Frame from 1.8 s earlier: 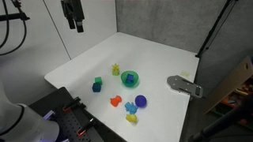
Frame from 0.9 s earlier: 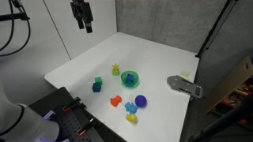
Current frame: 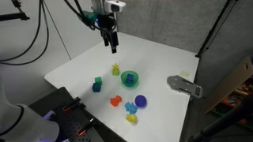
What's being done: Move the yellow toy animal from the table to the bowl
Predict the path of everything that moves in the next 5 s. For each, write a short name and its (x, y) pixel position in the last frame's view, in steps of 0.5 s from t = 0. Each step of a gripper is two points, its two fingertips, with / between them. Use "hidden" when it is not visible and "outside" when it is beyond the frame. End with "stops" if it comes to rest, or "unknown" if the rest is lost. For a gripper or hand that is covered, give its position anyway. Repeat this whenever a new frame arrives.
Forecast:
gripper: (114, 53)/(108, 47) (117, 81)/(113, 71) (118, 93)/(115, 81) (123, 92)/(121, 80) (128, 107)/(126, 94) (131, 119)/(129, 106) (134, 127)/(132, 113) (135, 126)/(133, 114) (137, 121)/(136, 116) (140, 108)/(140, 108) (138, 110)/(137, 104)

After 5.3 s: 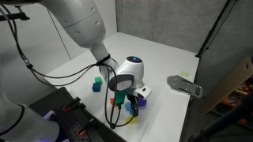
yellow toy animal: (132, 120) (131, 120) (132, 121) (135, 114) (138, 101) (138, 84) (135, 75) (134, 77) (136, 78) stops
gripper: (135, 116)/(133, 106) (135, 125)/(133, 113) (135, 126)/(134, 119) (139, 120)/(138, 115) (143, 105)/(142, 100) (142, 84)/(141, 80) (138, 76)/(137, 73) (138, 77)/(136, 73) (143, 71)/(140, 64) (143, 62)/(138, 55) (136, 53)/(129, 46)

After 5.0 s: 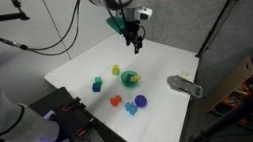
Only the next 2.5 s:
gripper: (136, 53)/(129, 46) (125, 43)/(117, 37) (124, 43)/(115, 37) (118, 31)/(108, 24) (105, 26)/(94, 18) (110, 29)/(99, 25)

